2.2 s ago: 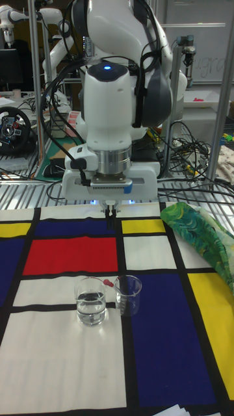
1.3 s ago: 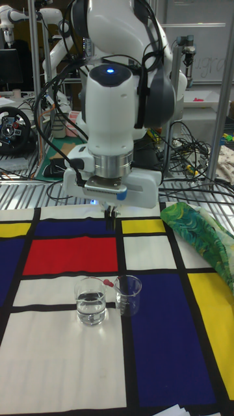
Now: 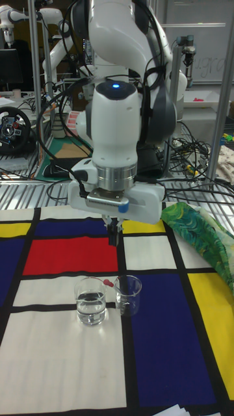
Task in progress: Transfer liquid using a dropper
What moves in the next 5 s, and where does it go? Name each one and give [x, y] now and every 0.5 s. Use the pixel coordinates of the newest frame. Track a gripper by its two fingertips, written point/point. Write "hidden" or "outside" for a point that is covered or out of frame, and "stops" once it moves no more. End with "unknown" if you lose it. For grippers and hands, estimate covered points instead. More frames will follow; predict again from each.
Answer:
robot gripper: [111, 245]/[115, 246] [111, 246]/[115, 247] [111, 247]/[115, 248] [111, 249]/[115, 251] [113, 256]/[117, 257] [115, 262]/[119, 263] [114, 270]/[118, 271] [111, 273]/[120, 277] [107, 273]/[124, 280] [103, 272]/[129, 283] [99, 271]/[133, 285]

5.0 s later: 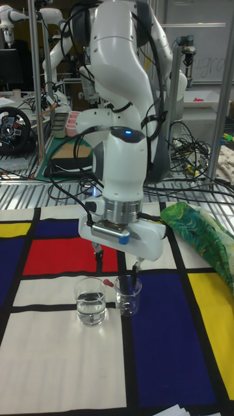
robot gripper: [99, 271]/[133, 285] [101, 280]/[134, 295] [100, 281]/[134, 297] [100, 283]/[134, 299] [102, 284]/[133, 299] [104, 286]/[130, 298] [106, 287]/[127, 297] [109, 288]/[124, 295] [111, 290]/[122, 294] [113, 289]/[119, 292] [110, 284]/[117, 287]

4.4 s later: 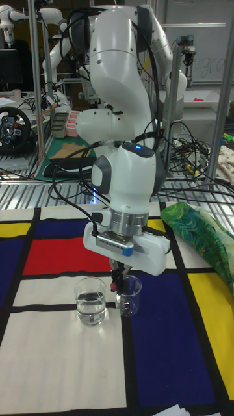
glass dropper with red bulb: [121, 295] [119, 289] [114, 282] [107, 275] [101, 268] [93, 272] [90, 276] [93, 280] [97, 284] [98, 287] [95, 290]
robot gripper: [113, 291]/[120, 294] [111, 285]/[117, 288] [105, 279]/[113, 282] [98, 273]/[106, 276] [91, 266]/[99, 270] [86, 270]/[93, 274] [84, 274]/[91, 277] [87, 278]/[94, 281] [90, 282]/[98, 285] [91, 284]/[101, 288] [88, 284]/[103, 289]

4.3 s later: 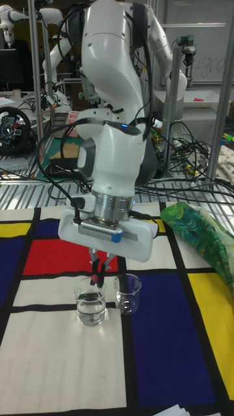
glass dropper with red bulb: [99, 286] [96, 289] [93, 292] [91, 294] [88, 297] [85, 300] [83, 303] stops
robot gripper: [92, 284]/[100, 287] [89, 284]/[102, 289] [87, 285]/[104, 290] [84, 285]/[106, 292] [81, 285]/[108, 294] [78, 285]/[110, 295] [75, 286]/[113, 297] [76, 284]/[113, 295] [77, 282]/[113, 293] [74, 281]/[111, 293] [71, 281]/[107, 293]

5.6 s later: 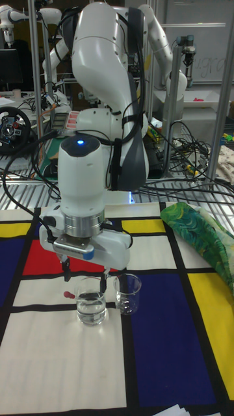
robot gripper: [67, 281]/[103, 292] [65, 281]/[101, 293] [63, 282]/[99, 294] [61, 283]/[97, 295] [58, 286]/[95, 297] [56, 289]/[92, 300] [53, 291]/[90, 303] [57, 293]/[84, 301] [63, 294]/[78, 299] [64, 295]/[76, 299] [62, 294]/[77, 300]

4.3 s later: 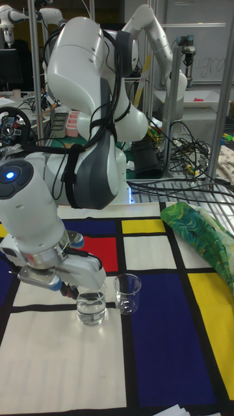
robot gripper: [65, 295]/[75, 299] [62, 294]/[76, 299] [60, 294]/[78, 300] [58, 293]/[79, 301] [56, 292]/[81, 301] [54, 291]/[82, 302] [51, 291]/[84, 303] [52, 290]/[86, 302] [52, 289]/[87, 301] stops

